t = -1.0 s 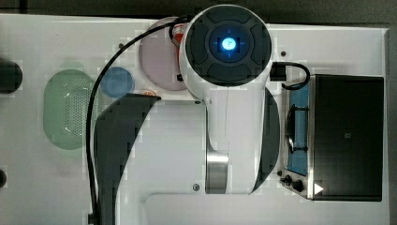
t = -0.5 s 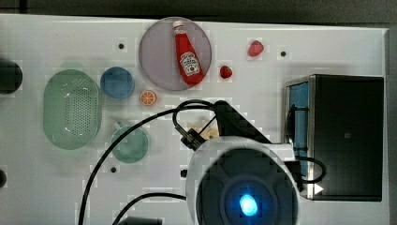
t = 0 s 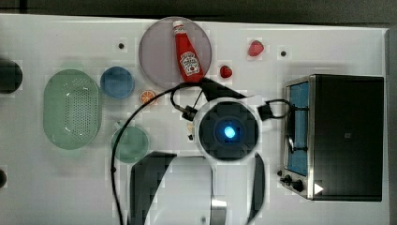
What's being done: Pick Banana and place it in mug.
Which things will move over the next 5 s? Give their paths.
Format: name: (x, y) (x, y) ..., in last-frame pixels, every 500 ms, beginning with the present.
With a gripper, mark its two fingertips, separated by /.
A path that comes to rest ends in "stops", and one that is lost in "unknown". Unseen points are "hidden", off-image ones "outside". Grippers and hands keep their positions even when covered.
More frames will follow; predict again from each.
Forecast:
peeled toy banana: (203, 131) (203, 131) (203, 131) hidden hidden hidden hidden (150, 149) (130, 144) stops
gripper: (230, 133)/(198, 116) (226, 142)/(199, 143) (224, 129)/(200, 137) (212, 133)/(200, 138) (213, 130)/(202, 134) (221, 142)/(209, 147) (201, 122)/(186, 127) (148, 150)/(133, 153) (127, 144)/(113, 145) (136, 147)/(118, 149) (137, 138)/(109, 140)

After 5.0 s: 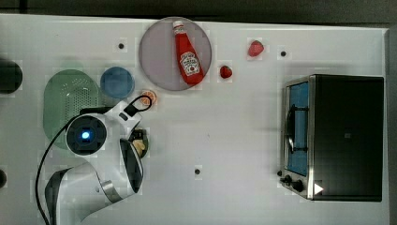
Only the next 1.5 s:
gripper: (137, 136)/(109, 138) (160, 121)/(126, 118) (217, 131)/(178, 116) (269, 151)/(237, 121)

